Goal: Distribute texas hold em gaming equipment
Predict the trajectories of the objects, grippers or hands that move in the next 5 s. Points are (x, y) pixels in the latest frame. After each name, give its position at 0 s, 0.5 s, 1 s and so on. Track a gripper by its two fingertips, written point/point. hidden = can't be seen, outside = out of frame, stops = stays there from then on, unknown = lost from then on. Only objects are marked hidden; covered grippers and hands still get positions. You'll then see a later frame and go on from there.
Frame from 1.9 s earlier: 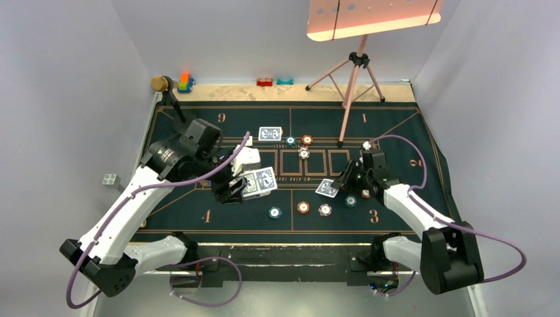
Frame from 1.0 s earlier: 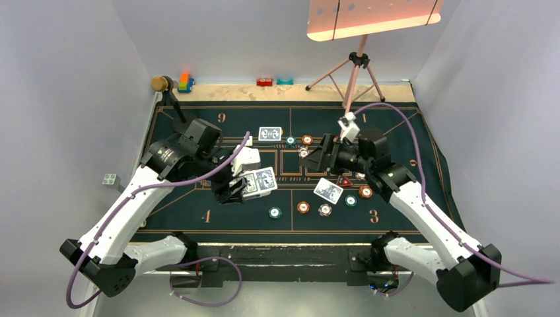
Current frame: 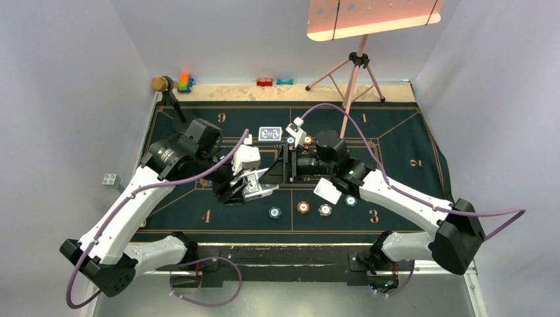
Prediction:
blue-backed playing card: (263, 181) (267, 179) (270, 176) (268, 166) (267, 156) (265, 147) hidden hidden hidden hidden hidden
right gripper: (259, 180)/(264, 182) (265, 178)/(268, 180) (269, 175)/(271, 177) (268, 164)/(270, 166) (267, 153)/(269, 155) (261, 144)/(263, 146) (232, 148)/(235, 150) (233, 143)/(237, 146) (244, 136)/(250, 140) (261, 146)/(267, 151) (264, 164)/(270, 169)

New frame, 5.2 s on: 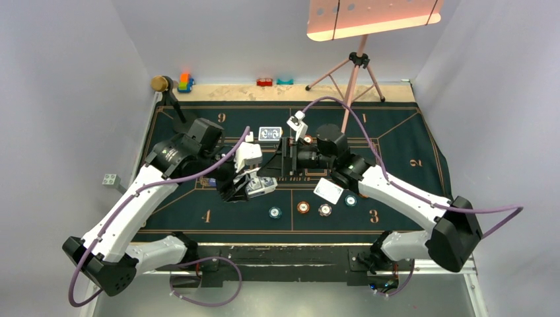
blue-backed playing card: (261, 184) (260, 182) (260, 181) (267, 178) (269, 177) (270, 177) (270, 177) (271, 177) (273, 176) (279, 174) (285, 170)
right gripper: (257, 172)/(263, 176) (259, 174)/(264, 177) (261, 176)/(265, 179) (271, 172)/(274, 175) (268, 174)/(271, 177) (266, 174)/(269, 177) (271, 170)/(274, 173) (267, 172)/(271, 175) (267, 174)/(270, 177) (274, 171)/(275, 174) (280, 166)/(282, 169)

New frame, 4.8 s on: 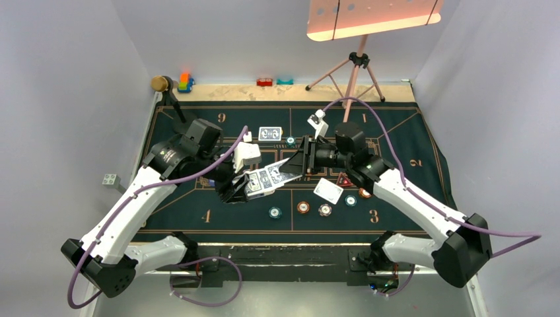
blue-backed playing card: (283, 172) (288, 166) (283, 140) (278, 130) (273, 132) (268, 133) stops
right gripper: (278, 168)/(280, 171) (285, 161)/(287, 164) (282, 135)/(283, 138) (278, 123)/(281, 127) (274, 122)/(280, 128) (271, 118)/(279, 126) (278, 114)/(286, 121) (283, 141)/(289, 148) (269, 169)/(274, 174) (265, 173)/(269, 176) (264, 174)/(267, 177)

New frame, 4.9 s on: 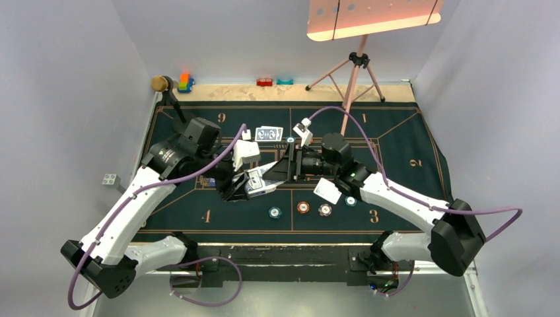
blue-backed court card: (268, 176) (270, 169) (273, 168) (277, 166) (290, 161) (293, 205) (289, 231) stops
right gripper: (262, 176)/(265, 179) (270, 170)/(272, 173) (274, 167)/(276, 170) (279, 164)/(281, 167) (291, 157)/(292, 159) (308, 166)/(310, 168) (317, 176)/(320, 180) (298, 174)/(303, 179) (269, 176)/(273, 179) (264, 175)/(267, 178) (269, 174)/(271, 176)

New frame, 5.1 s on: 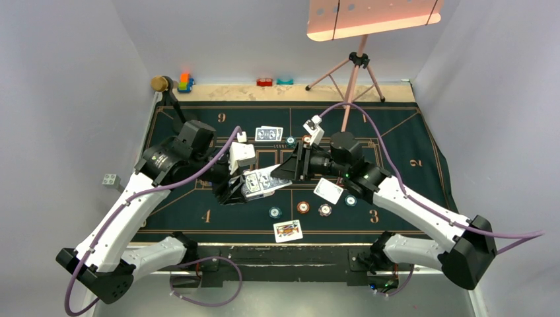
blue-backed playing card: (275, 178) (281, 175) (286, 173) (299, 169) (318, 173) (330, 187) (327, 189) stops
right gripper: (270, 173)/(272, 176) (278, 171)/(279, 173) (285, 169)/(286, 171) (300, 163)/(302, 165) (319, 168)/(321, 170) (332, 181)/(334, 183) (337, 182)/(341, 186) (317, 167)/(324, 174) (279, 169)/(286, 175) (262, 180)/(266, 184) (264, 180)/(268, 183)

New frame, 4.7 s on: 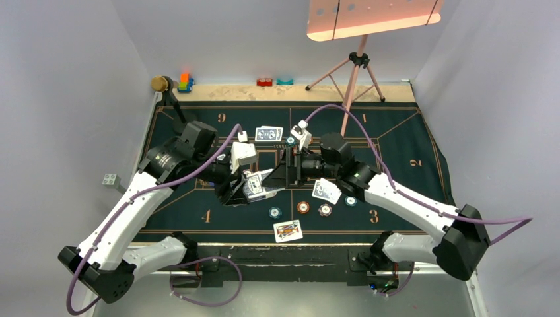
deck of blue-backed cards: (260, 187) (260, 187) (260, 187) (260, 187) (260, 187) (260, 187) (259, 187) (258, 188) (255, 192) (252, 196) (251, 198)
blue-backed playing card: (269, 182) (269, 181) (269, 180) (269, 180) (274, 178) (281, 176) (286, 165) (290, 151) hidden hidden hidden
left gripper: (251, 201)/(246, 178) (251, 201)/(246, 178) (251, 201)/(246, 178) (251, 201)/(246, 178) (251, 201)/(246, 178) (251, 201)/(246, 178) (250, 202)/(245, 178) (249, 204)/(243, 179) (245, 208)/(240, 183) (242, 212)/(238, 187) (241, 214)/(236, 188)
right gripper: (261, 182)/(265, 186) (267, 178)/(271, 181) (273, 175)/(276, 178) (265, 177)/(269, 179) (273, 174)/(275, 177) (281, 171)/(283, 174) (286, 160)/(288, 162) (290, 145)/(292, 148) (268, 148)/(270, 151) (241, 157)/(243, 160) (226, 163)/(230, 168)

